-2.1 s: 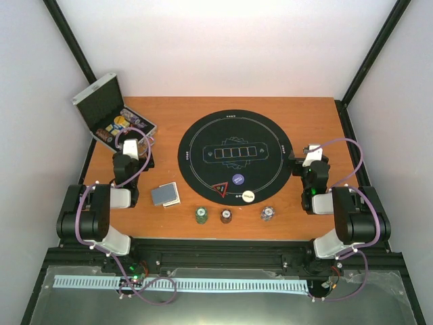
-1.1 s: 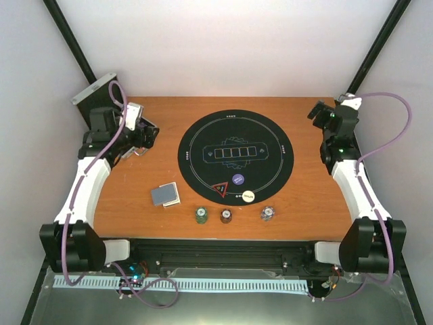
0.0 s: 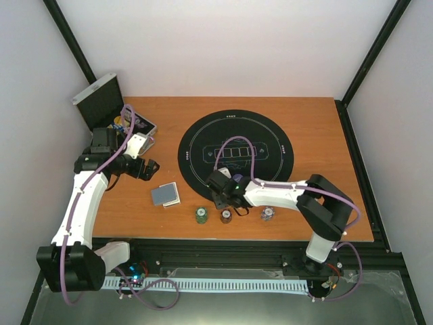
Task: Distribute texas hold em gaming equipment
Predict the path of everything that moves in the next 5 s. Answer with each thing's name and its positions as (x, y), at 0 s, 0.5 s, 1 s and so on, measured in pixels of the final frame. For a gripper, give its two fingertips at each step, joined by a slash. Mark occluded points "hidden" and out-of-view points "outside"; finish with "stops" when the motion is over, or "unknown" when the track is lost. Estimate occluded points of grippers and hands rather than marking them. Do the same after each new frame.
purple blind button: (238, 179) hidden hidden (238, 179) (238, 179) hidden hidden hidden hidden hidden (233, 125)
robot's right gripper: (217, 197)/(229, 193) (217, 193)/(226, 190) (212, 184)/(219, 182) (193, 164)/(200, 161) (206, 169)/(221, 163) (231, 191)/(246, 186) (234, 184)/(245, 182) (231, 162)/(239, 160) (230, 134)/(236, 133) (230, 136)/(245, 133) (234, 185)/(252, 179)

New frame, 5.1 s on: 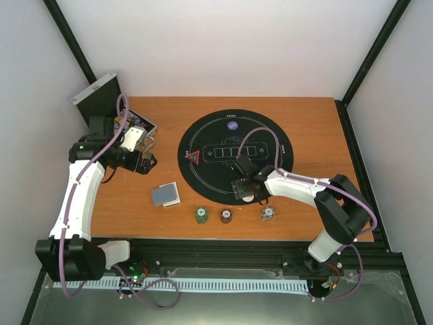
white dealer button: (248, 196) hidden hidden hidden (265, 188) stops
robot's right gripper: (237, 189)/(254, 183) (238, 194)/(254, 189) (241, 199)/(255, 194) (256, 189)/(267, 186) (260, 180)/(273, 178) (251, 184)/(269, 180) (194, 200)/(216, 188) (193, 219)/(209, 207) (195, 219)/(207, 209) (196, 217)/(206, 209) (194, 215)/(205, 207)

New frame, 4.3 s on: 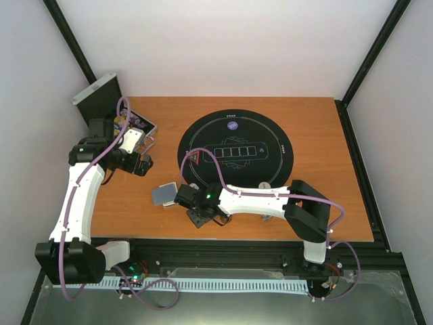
robot's right gripper: (196, 218)/(206, 209) (195, 215)/(205, 208) (195, 215)/(206, 206) (196, 214)/(205, 208) (194, 211)/(203, 205) (195, 180)/(204, 175) (201, 171)/(209, 166) (195, 168)/(204, 164) (197, 169)/(206, 165) (197, 171)/(205, 167) (196, 170)/(211, 162)

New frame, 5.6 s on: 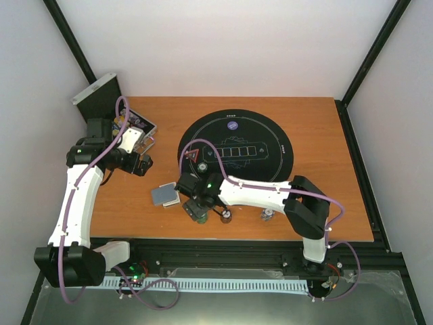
green poker chips: (202, 214) hidden hidden hidden hidden hidden hidden hidden (231, 139) stops
robot's right gripper: (192, 210)/(209, 196) (193, 216)/(209, 204) (195, 215)/(205, 207) (195, 215)/(204, 208) (193, 214)/(202, 207) (195, 193)/(204, 187) (229, 131)/(238, 129) (227, 140)/(236, 138) (222, 138)/(235, 135) (213, 140)/(230, 134) (194, 207)/(211, 194)

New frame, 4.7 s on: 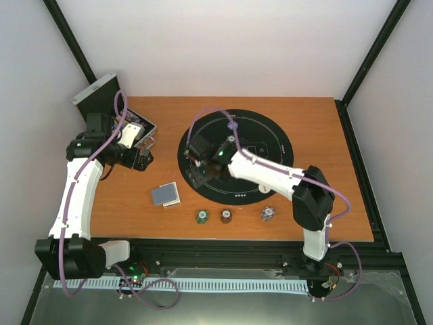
robot's right gripper: (193, 178)/(211, 167) (193, 210)/(209, 198) (192, 213)/(205, 203) (194, 218)/(205, 209) (194, 218)/(204, 210) (194, 220)/(205, 211) (196, 220)/(204, 213) (197, 216)/(205, 209) (213, 192)/(222, 187) (242, 179)/(251, 176) (246, 184)/(255, 181)

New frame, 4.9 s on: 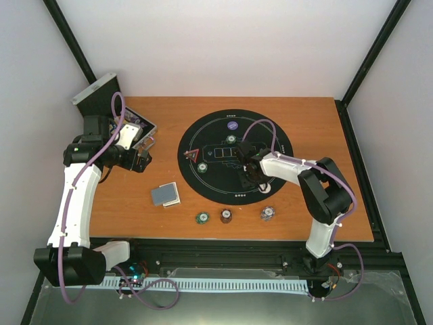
robot's right gripper: (246, 183)/(255, 181) (244, 183)/(258, 180) (224, 190)/(241, 183) (214, 214)/(231, 205) (219, 217)/(232, 209) (220, 216)/(231, 210) (220, 214)/(230, 209) (212, 196)/(222, 191) (202, 153)/(211, 150) (201, 156)/(210, 153) (199, 155)/(212, 150)

